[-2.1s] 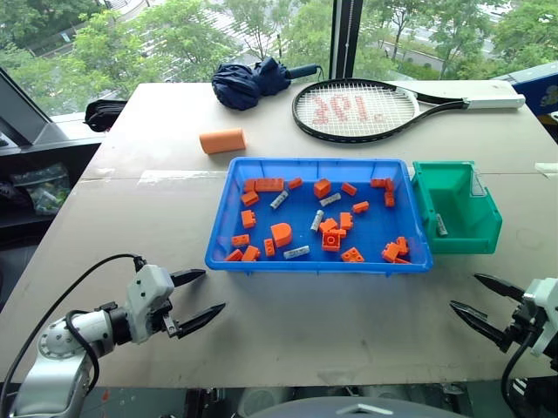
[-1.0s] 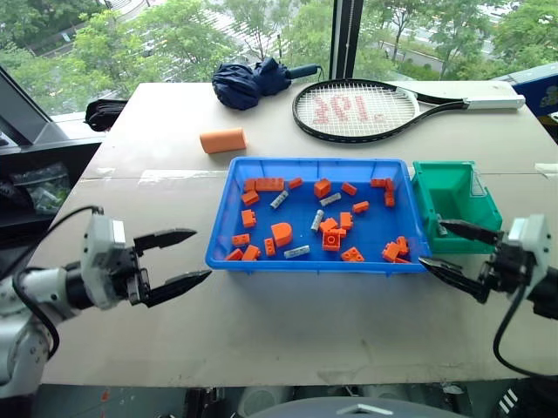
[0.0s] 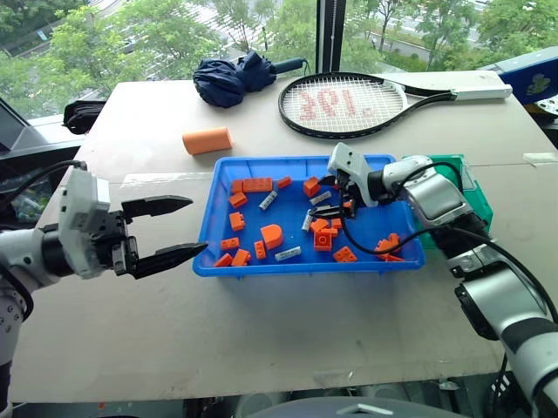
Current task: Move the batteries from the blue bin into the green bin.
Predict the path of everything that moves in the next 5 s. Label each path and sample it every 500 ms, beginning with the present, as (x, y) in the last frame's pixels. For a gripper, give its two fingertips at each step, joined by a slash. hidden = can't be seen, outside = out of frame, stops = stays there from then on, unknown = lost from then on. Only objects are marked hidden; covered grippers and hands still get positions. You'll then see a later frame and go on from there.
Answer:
grey battery: (288, 253) (287, 254) (286, 255) (324, 239) (388, 212) (452, 185) hidden hidden hidden (446, 203) (446, 203)
left gripper: (194, 201)/(208, 244) (187, 211)/(197, 257) (182, 222)/(187, 273) (195, 212)/(198, 265) (217, 192)/(221, 246) (240, 172)/(243, 226) (226, 183)/(231, 233) (208, 196)/(214, 242) (205, 192)/(213, 240) (205, 186)/(213, 236) (207, 187)/(214, 236)
right gripper: (317, 182)/(308, 213) (307, 204)/(301, 234) (293, 231)/(291, 259) (321, 229)/(324, 247) (387, 207)/(385, 219) (452, 184)/(446, 192) (396, 187)/(383, 205) (322, 190)/(302, 219) (309, 205)/(296, 224) (301, 217)/(293, 226) (300, 221)/(299, 235)

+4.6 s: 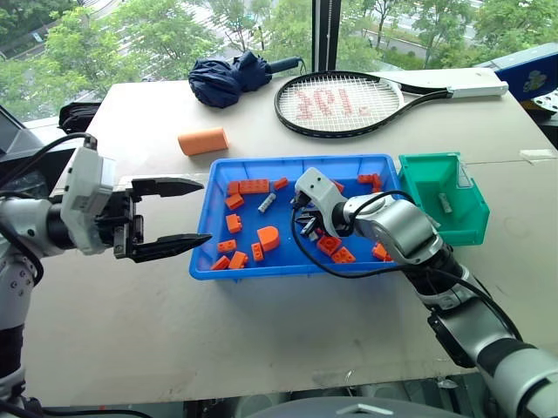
grey battery: (309, 226) (309, 227) (310, 228) (310, 229) (312, 229) (314, 229) (424, 161) (436, 196) (434, 205) hidden hidden
left gripper: (205, 186)/(213, 236) (207, 187)/(215, 237) (209, 188)/(216, 237) (211, 188)/(218, 238) (211, 185)/(218, 235) (211, 182)/(219, 233) (238, 159)/(241, 213) (242, 163)/(248, 214) (191, 175)/(202, 219) (179, 176)/(191, 221) (189, 175)/(201, 222)
right gripper: (296, 219)/(301, 233) (301, 221)/(299, 235) (307, 223)/(296, 237) (311, 225)/(295, 239) (308, 223)/(300, 236) (304, 220)/(306, 233) (408, 156)/(402, 159) (429, 174)/(424, 178) (357, 165)/(347, 191) (320, 174)/(308, 205) (314, 181)/(304, 204)

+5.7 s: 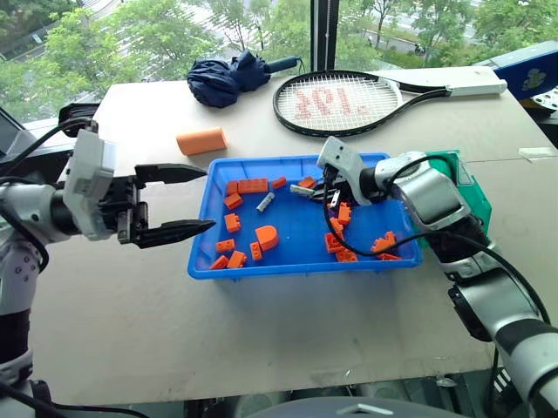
grey battery: (302, 191) (354, 186) (414, 198) hidden (437, 201) (432, 199) (435, 200) (441, 202) hidden (442, 203) (443, 203)
grey battery: (266, 202) (265, 202) (263, 202) (264, 202) (262, 203) (258, 204) (288, 192) (339, 170) (407, 172) (437, 198) (438, 219)
left gripper: (208, 173)/(216, 222) (216, 165)/(227, 210) (222, 158)/(236, 200) (176, 171)/(196, 209) (153, 181)/(177, 220) (152, 181)/(177, 220) (176, 169)/(197, 210) (215, 153)/(230, 197) (251, 138)/(261, 186) (261, 138)/(267, 187) (235, 166)/(246, 207)
right gripper: (310, 188)/(308, 197) (354, 165)/(341, 180) (402, 152)/(380, 174) (324, 166)/(306, 194) (263, 186)/(249, 211) (257, 194)/(244, 216) (286, 187)/(276, 204) (335, 172)/(327, 183) (400, 177)/(394, 183) (434, 188)/(429, 193) (475, 193)/(444, 210)

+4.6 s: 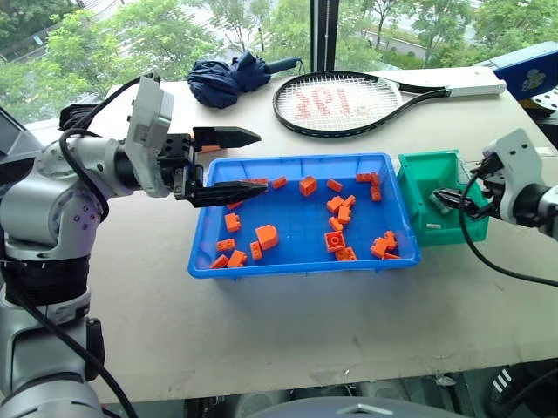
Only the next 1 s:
grey battery: (439, 203) (438, 223) (443, 227)
left gripper: (262, 138)/(268, 187) (228, 173)/(241, 212) (187, 224)/(213, 253)
right gripper: (438, 189)/(433, 193) (484, 194)/(446, 214) (514, 253)/(482, 280)

